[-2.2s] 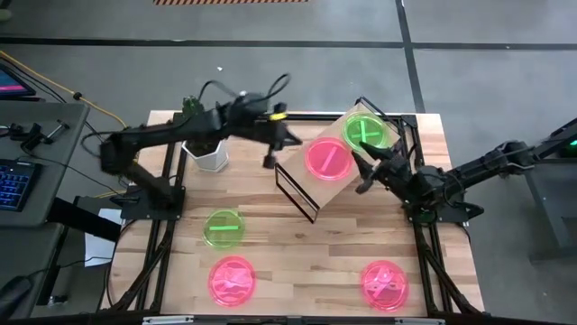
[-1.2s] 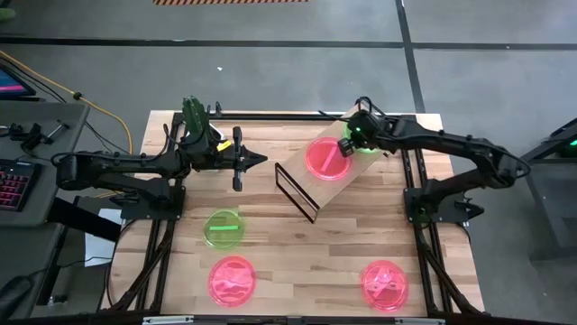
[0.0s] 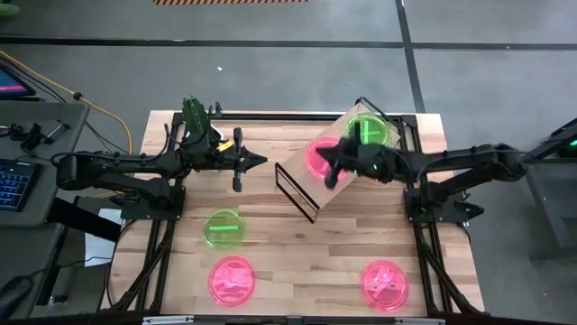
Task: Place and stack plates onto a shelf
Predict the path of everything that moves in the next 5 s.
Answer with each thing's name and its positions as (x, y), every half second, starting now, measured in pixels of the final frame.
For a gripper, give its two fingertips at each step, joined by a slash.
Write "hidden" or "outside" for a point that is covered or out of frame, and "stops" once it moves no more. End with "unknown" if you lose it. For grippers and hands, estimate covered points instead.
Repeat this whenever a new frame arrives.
translucent pink plate: (384, 285) (384, 285) (384, 285) (384, 285) (384, 285) (384, 285) (380, 285) (365, 284) (350, 285) stops
robot's right gripper: (316, 150)/(316, 150) (314, 169)/(314, 169) (314, 166)/(314, 166) (338, 201)/(339, 199) (367, 256)/(371, 250) (381, 266)/(386, 259) (384, 264)/(385, 260) (370, 263)/(370, 263) (353, 258)/(353, 258) (360, 258)/(360, 258) (354, 258)/(357, 254)

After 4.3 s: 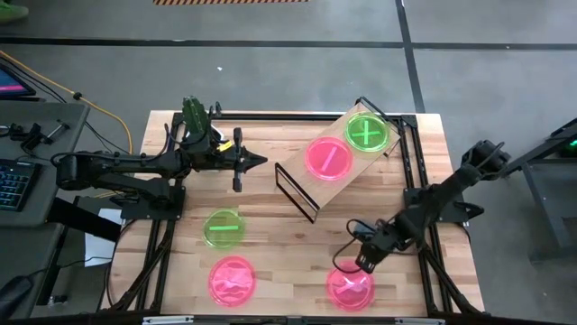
translucent pink plate: (350, 285) (350, 285) (350, 285) (349, 285) (348, 285) (343, 287) (337, 284) (335, 271) (333, 246) (336, 208) (349, 214)
robot's right gripper: (361, 253)/(361, 253) (355, 253)/(357, 252) (351, 264)/(354, 258) (350, 268)/(353, 261) (352, 264)/(353, 262) (349, 267)/(349, 267) (342, 264)/(342, 264) (343, 250)/(343, 250) (342, 232)/(342, 232) (352, 167)/(352, 167) (356, 135)/(356, 135)

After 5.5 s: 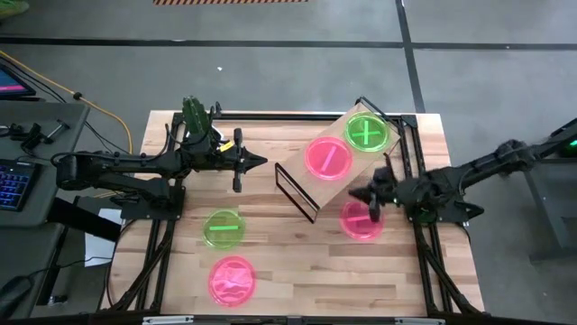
robot's right gripper: (348, 193)/(348, 193) (356, 243)/(356, 243) (347, 249)/(351, 239) (346, 239)/(352, 228) (346, 231)/(350, 226) (348, 231)/(348, 231) (346, 248)/(346, 248) (338, 242)/(341, 238) (327, 233)/(332, 226) (332, 233)/(338, 225) (332, 237)/(338, 230)

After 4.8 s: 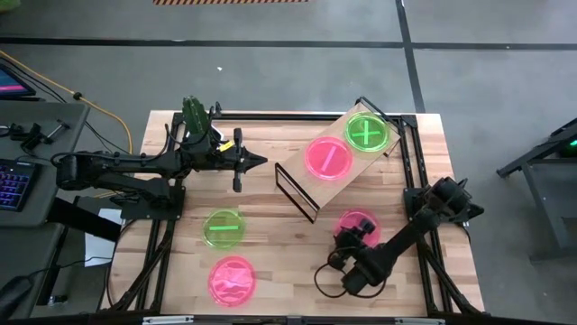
translucent pink plate: (357, 229) (358, 229) (359, 223) (358, 214) (360, 212) (359, 210) (359, 209) (352, 213) (344, 218) (337, 215) (330, 178)
robot's right gripper: (334, 235)/(340, 228) (333, 235)/(339, 228) (336, 234)/(340, 229) (344, 230)/(344, 230) (346, 230)/(346, 229) (344, 232)/(350, 224) (345, 223)/(347, 221) (344, 227)/(344, 227) (346, 237)/(346, 237) (349, 230)/(349, 230) (340, 178)/(340, 178)

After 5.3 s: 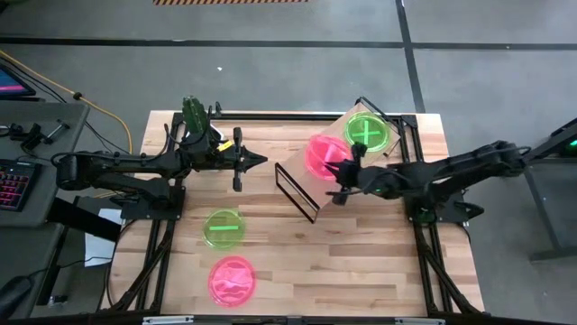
robot's left gripper: (268, 159)/(268, 159) (268, 159)/(268, 159) (268, 159)/(268, 159) (268, 160)/(268, 160) (265, 181)/(265, 182) (260, 210)/(256, 221) (247, 221)/(246, 232) (252, 236)/(245, 247) (254, 232)/(245, 237) (247, 230)/(237, 233) (249, 227)/(239, 229)
robot's right gripper: (325, 165)/(325, 165) (321, 170)/(321, 170) (324, 167)/(329, 159) (321, 167)/(329, 152) (330, 178)/(339, 163) (345, 187)/(354, 172) (346, 189)/(355, 175) stops

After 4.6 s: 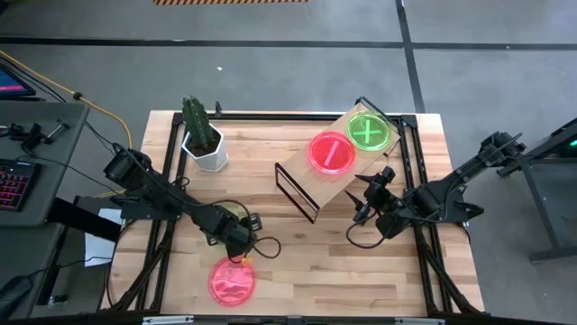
translucent green plate: (229, 224) (225, 230) (230, 234) (248, 215) (277, 161) (311, 112) (355, 92) (361, 101) (366, 118) (368, 122) (368, 124)
robot's left gripper: (248, 229)/(238, 232) (249, 227)/(240, 229) (249, 225)/(248, 226) (254, 224)/(254, 224) (263, 192)/(263, 192) (297, 91)/(297, 91) (336, 71)/(336, 71) (341, 90)/(341, 90) (342, 108)/(342, 108) (346, 110)/(346, 110) (350, 108)/(353, 111)

